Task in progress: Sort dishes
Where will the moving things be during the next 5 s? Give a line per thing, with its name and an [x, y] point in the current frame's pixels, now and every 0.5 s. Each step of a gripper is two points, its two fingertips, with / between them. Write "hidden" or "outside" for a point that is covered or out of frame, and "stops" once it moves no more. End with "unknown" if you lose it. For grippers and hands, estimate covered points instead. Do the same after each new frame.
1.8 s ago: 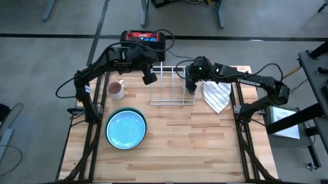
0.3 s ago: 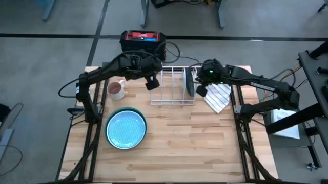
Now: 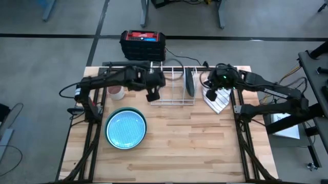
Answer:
robot's left gripper: [154, 81]/[154, 81] [150, 105]/[150, 105] [140, 127]/[140, 127] [128, 132]/[128, 132] [124, 137]/[124, 137] [120, 139]/[120, 139] [113, 135]/[113, 135] [113, 133]/[113, 133] [114, 133]/[114, 133] [115, 132]/[115, 132] [117, 131]/[117, 131]
robot's right gripper: [204, 84]/[204, 84] [208, 92]/[208, 92] [204, 96]/[204, 96] [194, 102]/[194, 102] [183, 110]/[183, 110] [170, 124]/[170, 121] [151, 126]/[152, 122] [144, 126]/[146, 120] [143, 125]/[146, 119] [141, 126]/[144, 120] [141, 128]/[144, 121]

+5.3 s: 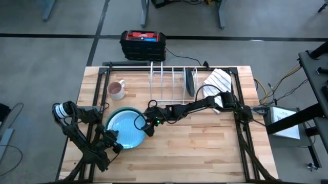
blue patterned plate: [126, 130] [128, 130] [129, 128] [130, 128] [131, 128] [132, 126] [140, 122] [161, 95] [177, 87] [185, 80] [188, 76]
robot's left gripper: [118, 132]/[118, 132] [120, 131]/[120, 131] [123, 131]/[123, 131] [120, 131]/[120, 131] [121, 133]/[121, 133] [127, 143]/[127, 143] [127, 146]/[127, 146] stops
robot's right gripper: [141, 129]/[144, 123] [141, 127]/[143, 122] [140, 119]/[141, 119] [140, 119]/[140, 118] [139, 117]/[139, 117] [139, 114]/[139, 114] [146, 110]/[146, 110] [170, 87]/[170, 87] [182, 85]/[182, 85] [188, 77]/[188, 77] [187, 82]/[187, 82]

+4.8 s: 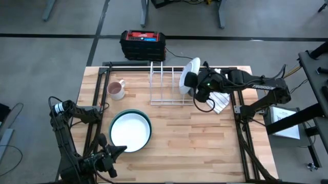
blue patterned plate: [190, 76] [186, 75] [182, 78] [179, 80] [179, 81] [180, 82] stops
robot's left gripper: [127, 147]/[127, 147] [127, 147]/[127, 147] [127, 147]/[127, 147] [127, 147]/[127, 147] [127, 147]/[127, 147] [127, 147]/[127, 147] [127, 147]/[127, 147] [127, 147]/[127, 147] [127, 147]/[127, 147] [127, 147]/[127, 147] [136, 131]/[136, 131]
robot's right gripper: [188, 81]/[188, 81] [184, 83]/[184, 83] [179, 86]/[179, 86] [176, 89]/[176, 89] [176, 90]/[176, 90] [176, 92]/[176, 92] [177, 91]/[176, 92] [177, 90]/[174, 91] [179, 85]/[175, 85] [185, 81]/[183, 78] [180, 99]/[181, 96]

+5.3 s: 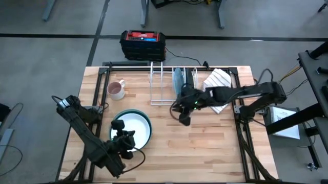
white plate: [130, 132] [130, 132] [130, 132] [130, 132] [131, 131] [132, 131] [132, 130] [132, 130] [134, 132] [139, 137] [139, 136]
dark green plate: [130, 131] [130, 131] [130, 131] [130, 131] [131, 131] [132, 130] [132, 130] [132, 130] [134, 132] [138, 137] [139, 137]
pale green plate: [130, 130] [130, 130] [130, 130] [130, 130] [131, 130] [131, 129] [131, 129] [131, 129] [133, 132] [137, 138] [137, 139]
robot's left gripper: [135, 131]/[135, 131] [135, 137]/[135, 137] [128, 134]/[128, 134] [122, 138]/[122, 138] [122, 136]/[122, 136] [125, 135]/[125, 135] [128, 134]/[128, 134] [130, 133]/[130, 133] [132, 133]/[132, 133] [132, 133]/[132, 133] [126, 127]/[126, 127]
robot's right gripper: [173, 110]/[173, 107] [163, 123]/[163, 122] [154, 125]/[155, 123] [153, 123]/[155, 120] [148, 129]/[150, 124] [147, 127]/[150, 122] [146, 129]/[149, 124] [145, 129]/[148, 125] [146, 122]/[147, 121] [147, 120]/[147, 120] [145, 117]/[145, 117]

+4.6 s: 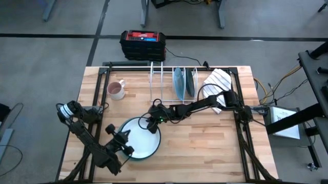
white plate: [140, 137] [139, 136] [138, 131] [137, 134] [135, 134] [136, 135] [137, 134] [138, 132] [143, 126] [155, 114] [166, 100]
robot's left gripper: [131, 131]/[131, 131] [123, 128]/[124, 128] [118, 123]/[122, 126] [119, 122]/[123, 126] [123, 126]/[127, 130] [125, 128]/[126, 129] [127, 126]/[127, 127] [128, 125]/[129, 126] [127, 122]/[131, 128] [127, 124]/[132, 133] [127, 123]/[131, 132]
robot's right gripper: [146, 120]/[146, 120] [144, 117]/[144, 117] [143, 114]/[143, 114] [140, 118]/[140, 118] [138, 120]/[138, 120] [140, 121]/[140, 121] [145, 125]/[145, 120] [143, 121]/[144, 120] [148, 118]/[148, 117] [160, 106]/[160, 104] [171, 97]/[170, 96]

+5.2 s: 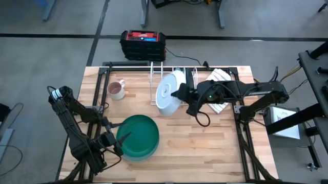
white plate: [171, 93] [180, 81] [180, 78] [176, 78] [172, 79] [170, 80] [169, 81] stops
robot's right gripper: [173, 95]/[172, 95] [180, 85]/[179, 85] [179, 82]/[178, 81] [173, 81]/[172, 80] [169, 83]/[168, 83] [167, 85]/[166, 85] [166, 86]/[165, 86] [166, 85]/[164, 86] [166, 82]/[163, 82] [167, 78]/[163, 78] [171, 78]/[170, 76]

